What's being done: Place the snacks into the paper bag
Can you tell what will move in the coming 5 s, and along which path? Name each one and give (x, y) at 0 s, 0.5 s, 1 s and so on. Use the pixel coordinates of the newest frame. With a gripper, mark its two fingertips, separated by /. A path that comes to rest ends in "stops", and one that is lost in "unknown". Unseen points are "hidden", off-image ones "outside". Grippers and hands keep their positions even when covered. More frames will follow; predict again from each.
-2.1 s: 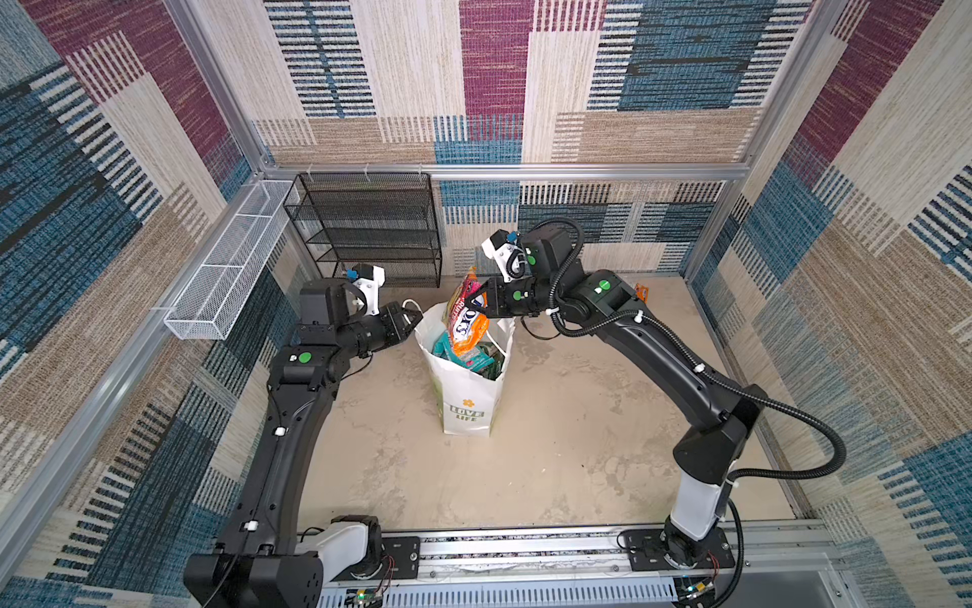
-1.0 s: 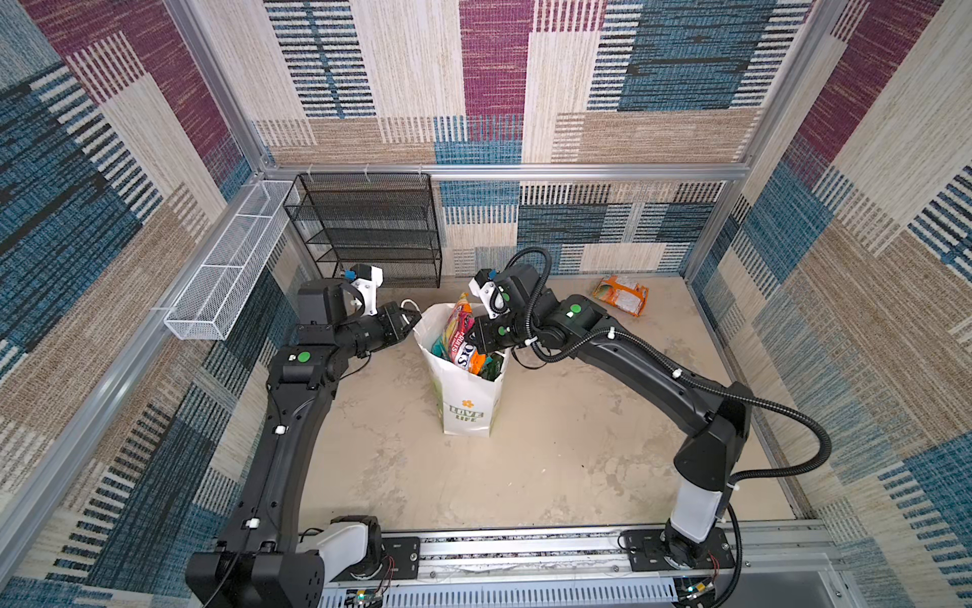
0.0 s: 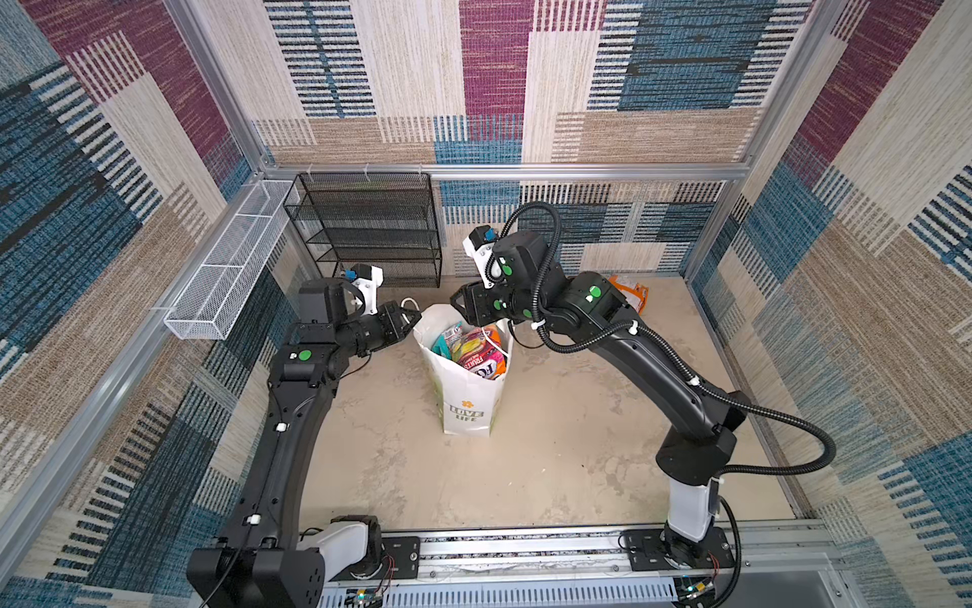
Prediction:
robot's right gripper: (452, 300)/(471, 294) (445, 330)/(467, 320) (462, 342)/(479, 335) (472, 354)/(489, 347) (455, 299)/(486, 288) (574, 251)/(615, 257) (622, 289)/(647, 310) (624, 315)/(640, 340) (618, 315)/(629, 341) (628, 305)/(632, 329) (636, 301)/(635, 320)

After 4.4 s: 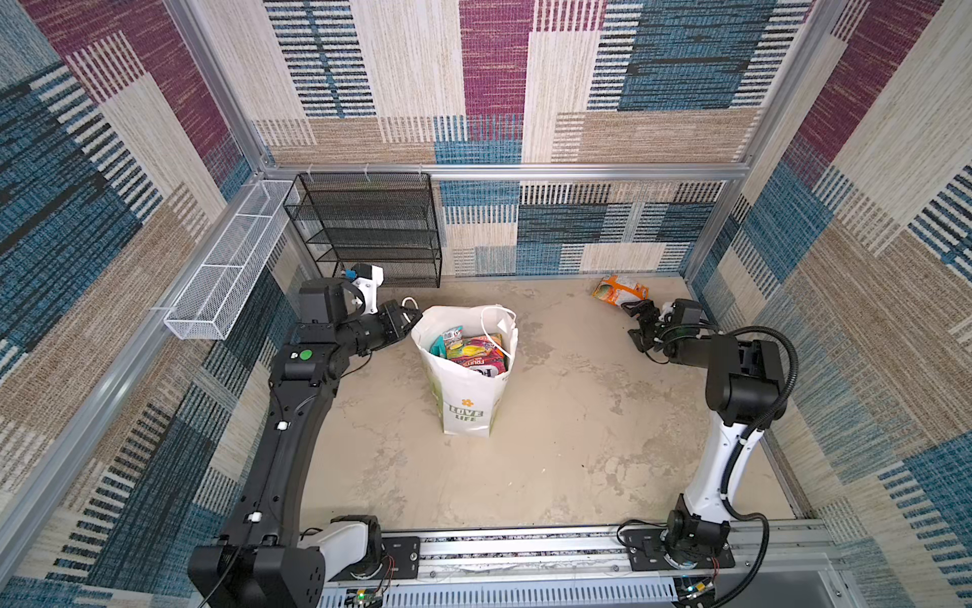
orange and white snack pouch: (621, 293) (621, 293) (621, 293) (621, 296) (625, 283) (608, 262) (560, 251) (504, 258) (465, 279) (463, 296) (466, 311)
robot's right gripper: (624, 306)/(630, 331) (635, 302)/(635, 322) (635, 297)/(634, 312) (631, 306)/(631, 308) (641, 287)/(641, 289) (634, 257)/(635, 259) (592, 241)/(593, 242) (503, 255)/(505, 255) (469, 284)/(471, 283) (470, 297)/(472, 296) (474, 312)/(476, 311)

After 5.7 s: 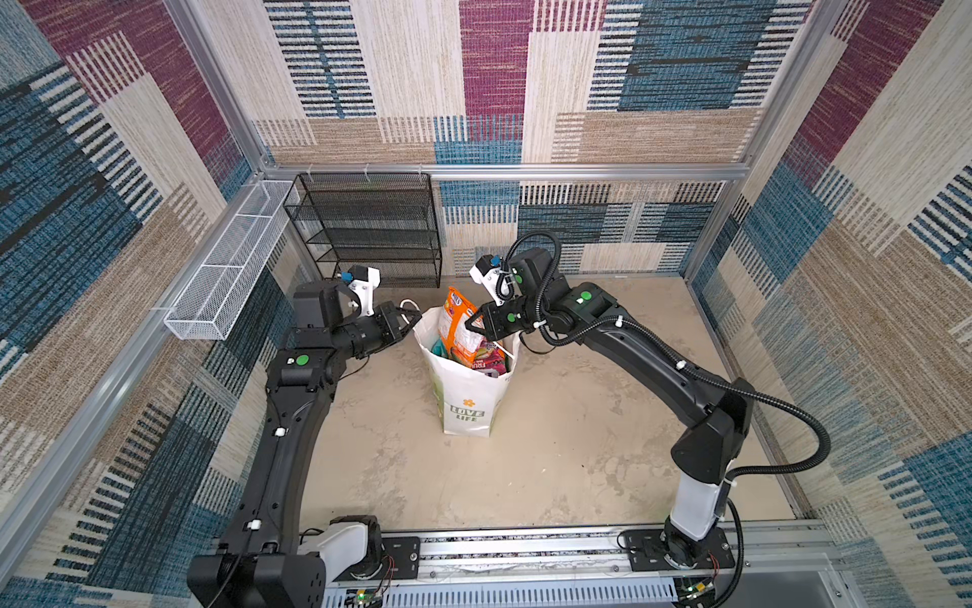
orange and white snack pouch: (463, 327) (456, 342) (462, 344) stops
robot's right gripper: (467, 325)/(469, 324) (463, 347)/(465, 346) (462, 323)/(474, 319) (451, 325)/(456, 323) (460, 347)/(465, 344) (448, 316)/(463, 309) (469, 329)/(494, 322) (454, 311)/(470, 309) (487, 283)/(492, 282) (486, 322)/(505, 323) (458, 309)/(475, 313)

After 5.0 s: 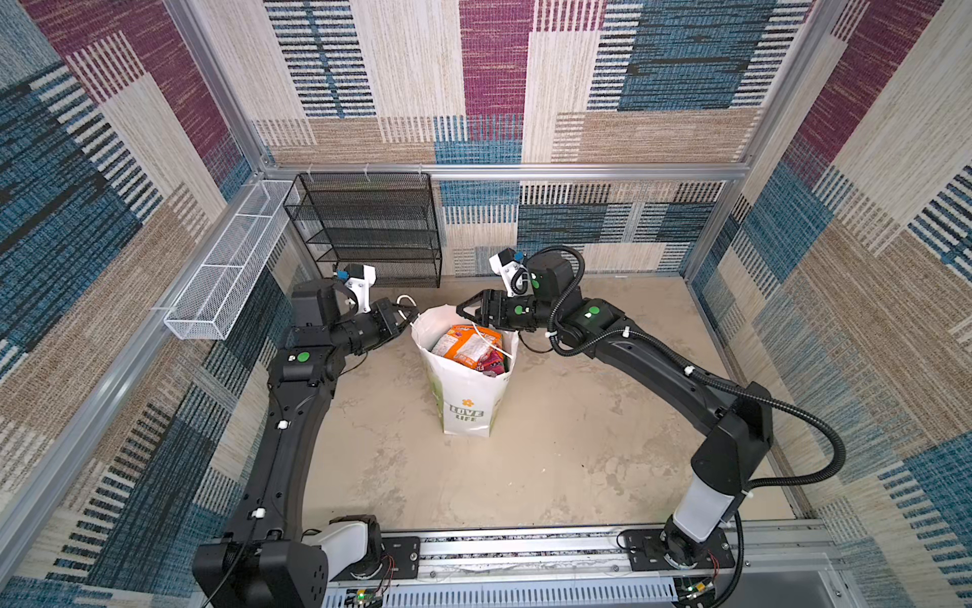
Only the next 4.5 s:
white paper bag: (465, 368) (465, 368) (476, 366) (486, 363) (498, 362) (512, 364) (525, 366) stops
pink and orange Fox's candy pack: (481, 359) (481, 359) (492, 354) (503, 350) (514, 347) (528, 352) (541, 356) stops
orange and white snack pouch: (466, 345) (466, 345) (477, 342) (487, 340) (498, 338) (511, 341) (524, 344) stops
robot's left gripper: (416, 310)/(417, 310) (415, 310)/(416, 310) (415, 311)/(416, 310) (413, 310)/(414, 310) (451, 286)/(452, 285) (471, 296)/(472, 296) (473, 313)/(477, 311) (453, 318)/(484, 308) (422, 335)/(459, 327) (351, 395)/(393, 378)
robot's right gripper: (458, 309)/(475, 313) (461, 313)/(483, 319) (459, 314)/(485, 322) (455, 315)/(459, 316) (508, 264)/(509, 264) (538, 292)/(538, 292) (537, 304)/(543, 306) (543, 305)/(563, 315) (555, 319)/(581, 329) (634, 338)/(675, 348)

